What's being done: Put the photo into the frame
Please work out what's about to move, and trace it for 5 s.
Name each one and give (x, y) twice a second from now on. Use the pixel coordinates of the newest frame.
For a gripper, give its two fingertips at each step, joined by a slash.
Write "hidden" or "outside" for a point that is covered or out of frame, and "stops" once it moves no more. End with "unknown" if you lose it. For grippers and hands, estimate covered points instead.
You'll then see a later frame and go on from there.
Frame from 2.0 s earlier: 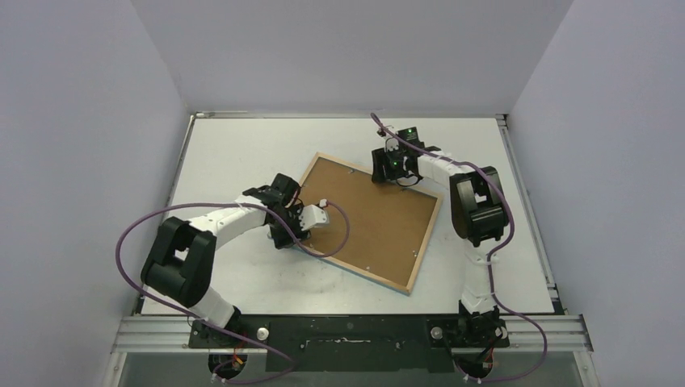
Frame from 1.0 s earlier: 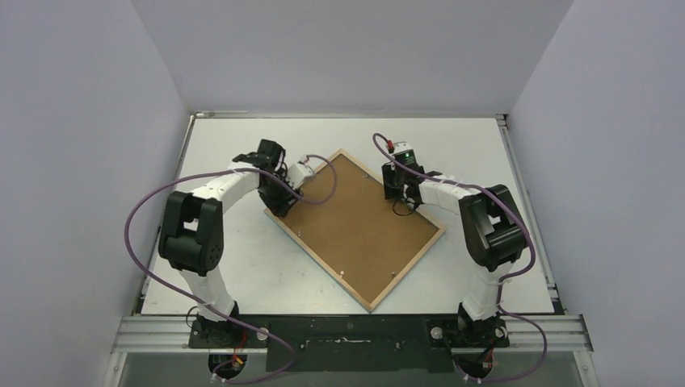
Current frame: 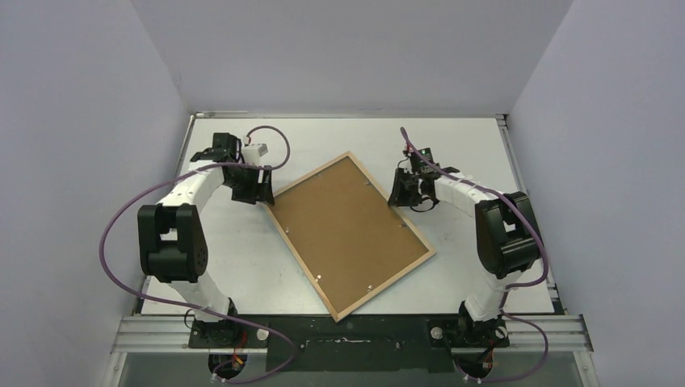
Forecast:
blue picture frame with photo: (346, 230) (344, 230) (342, 231) (342, 231) (342, 231) (342, 231) (342, 231) (338, 225) (330, 207) (326, 198) (321, 198)
robot's left gripper: (257, 202)/(274, 203) (265, 198)/(280, 198) (256, 206)/(275, 205) (226, 176)/(256, 178) (256, 210)/(279, 209) (264, 207)/(281, 206) (262, 215)/(278, 213) (272, 195)/(276, 194) (273, 149)/(278, 150) (284, 127)/(289, 129) (272, 126)/(277, 128)
robot's right gripper: (389, 203)/(395, 204) (383, 160)/(385, 160) (374, 172)/(402, 168) (382, 162)/(409, 164) (374, 190)/(402, 188) (376, 204)/(402, 203) (374, 205)/(399, 205) (371, 208)/(394, 210) (372, 171)/(397, 174) (362, 161)/(388, 158) (339, 236)/(359, 209)

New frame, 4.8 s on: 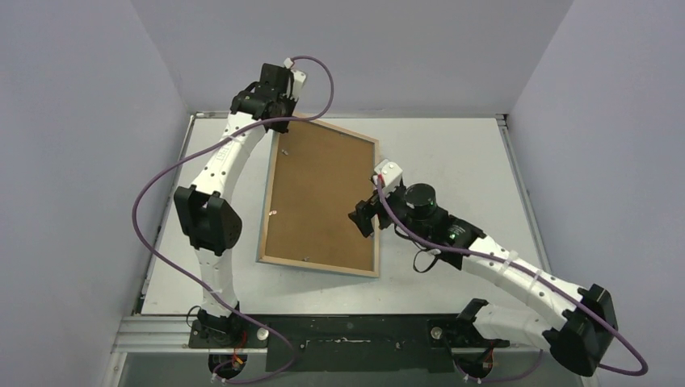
blue picture frame with photo: (322, 197) (319, 200) (317, 204) (322, 205) (326, 203) (306, 170) (320, 143) (349, 135) (344, 168) (339, 200) (334, 210)
robot's left gripper: (275, 123)/(280, 125) (264, 132)/(269, 134) (263, 137)/(268, 139) (265, 138)/(270, 139) (255, 142)/(273, 146) (215, 98)/(249, 97) (194, 121)/(227, 114) (197, 125)/(229, 118) (207, 145)/(238, 138) (215, 154)/(245, 148) (220, 163)/(250, 158)
robot's right gripper: (349, 214)/(373, 192) (324, 295)/(333, 260) (321, 279)/(329, 253) (319, 250)/(329, 237) (327, 240)/(330, 236) (310, 191)/(318, 186) (323, 134)/(332, 131) (375, 127)/(382, 129) (391, 160)/(396, 165) (387, 198)/(391, 203) (384, 210)/(404, 224)

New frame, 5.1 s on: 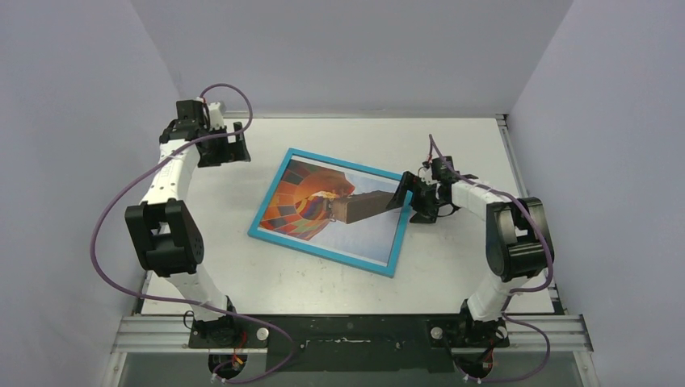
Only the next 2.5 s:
robot's left gripper: (220, 163)/(250, 158) (223, 169)/(251, 164) (232, 199)/(259, 194) (227, 209)/(255, 207) (226, 197)/(256, 196) (226, 197)/(256, 196)
robot's right gripper: (389, 208)/(411, 220) (422, 184)/(450, 194) (457, 186)/(485, 199) (461, 182)/(489, 193) (451, 205)/(480, 213) (452, 198)/(481, 206)

